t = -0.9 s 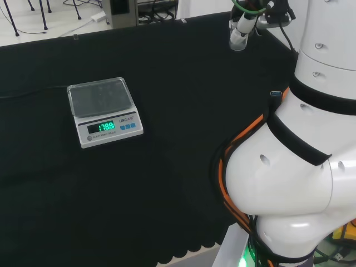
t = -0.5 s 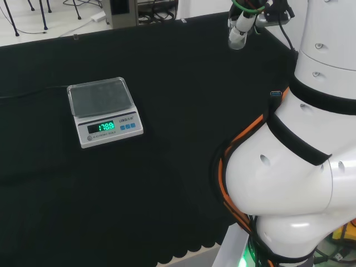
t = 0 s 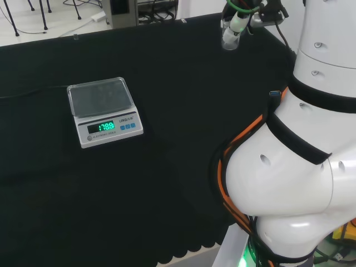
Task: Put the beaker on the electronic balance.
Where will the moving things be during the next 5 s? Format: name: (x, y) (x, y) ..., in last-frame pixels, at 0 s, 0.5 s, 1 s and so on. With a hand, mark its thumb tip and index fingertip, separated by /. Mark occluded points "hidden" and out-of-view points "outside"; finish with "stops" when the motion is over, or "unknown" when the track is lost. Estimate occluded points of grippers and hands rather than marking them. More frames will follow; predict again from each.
clear glass beaker: (230, 35) (209, 37) (189, 40) (166, 44) (144, 49) (124, 56) (108, 67) (103, 72) (103, 74) (103, 76) (104, 79)
white robot hand: (227, 41)/(224, 26) (207, 43)/(203, 28) (187, 46)/(181, 31) (164, 50)/(157, 35) (142, 55)/(134, 41) (124, 62)/(114, 48) (108, 73)/(98, 61) (103, 78)/(93, 66) (103, 81)/(93, 69) (103, 83)/(93, 71) (104, 85)/(95, 74)

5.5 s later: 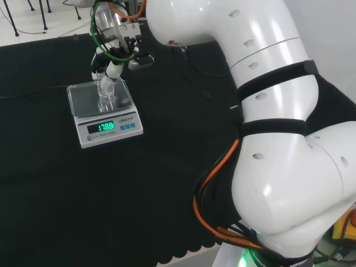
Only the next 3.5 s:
clear glass beaker: (105, 82) (105, 83) (105, 84) (104, 84) (100, 85) stops
white robot hand: (105, 88)/(96, 77) (105, 90)/(95, 79) (105, 91)/(95, 81) (103, 91)/(95, 80) (102, 95)/(85, 76) (99, 92)/(77, 65) (94, 72)/(74, 44) (101, 47)/(86, 26)

